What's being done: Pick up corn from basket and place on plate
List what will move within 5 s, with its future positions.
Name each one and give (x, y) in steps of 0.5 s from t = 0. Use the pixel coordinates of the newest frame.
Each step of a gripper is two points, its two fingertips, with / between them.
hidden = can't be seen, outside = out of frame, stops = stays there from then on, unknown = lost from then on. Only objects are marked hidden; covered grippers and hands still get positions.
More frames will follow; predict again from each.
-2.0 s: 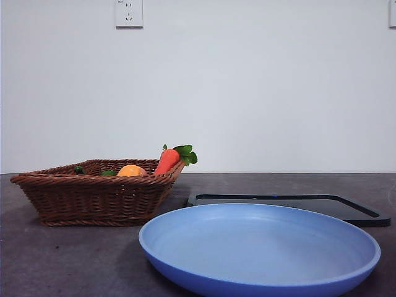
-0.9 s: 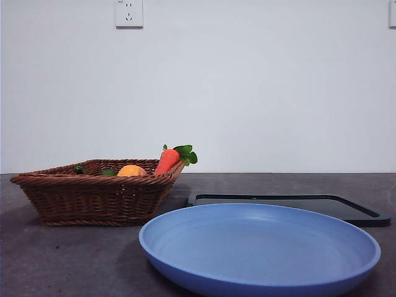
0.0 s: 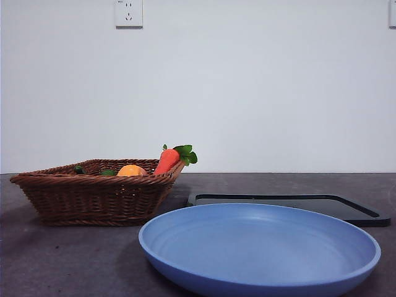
blue plate: (259, 251) (259, 251) (261, 249) (267, 242) (285, 121) (307, 26) (304, 32) (265, 104) (237, 129) (236, 138) (236, 136)
orange-yellow toy corn: (131, 177) (131, 177) (131, 177) (131, 177) (131, 177) (130, 177) (130, 157) (144, 57) (193, 95) (202, 121) (204, 124)
left gripper: outside outside outside (0, 45)/(16, 33) (61, 98)/(104, 83) (98, 172)/(143, 167) (114, 164)/(145, 161) (126, 66)/(162, 55) (171, 99)/(213, 94) (186, 129)/(230, 129) (187, 128)/(231, 128)
right gripper: outside (332, 166)/(366, 184) (313, 219)/(341, 224) (324, 207)/(334, 210) (351, 99)/(358, 102) outside outside (318, 100)/(323, 103) (298, 126)/(303, 129) (297, 132)/(303, 134) (297, 132)/(303, 134)

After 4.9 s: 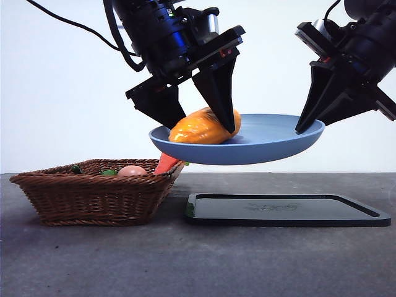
blue plate: (237, 139) (235, 128) (236, 128) (276, 156) (275, 191) (281, 197) stops
orange-yellow toy corn: (205, 127) (202, 111) (208, 111) (251, 144) (252, 181) (257, 186) stops
left gripper: (188, 132)/(233, 132) (181, 114)/(227, 109) (181, 54)/(218, 31) outside outside outside outside outside outside outside outside
right gripper: (298, 132)/(303, 134) (295, 129)/(300, 131) (295, 129)/(300, 131) (330, 155)/(336, 158) (327, 192)/(332, 194) (333, 186)/(351, 192) (357, 155)/(384, 168) outside outside outside outside

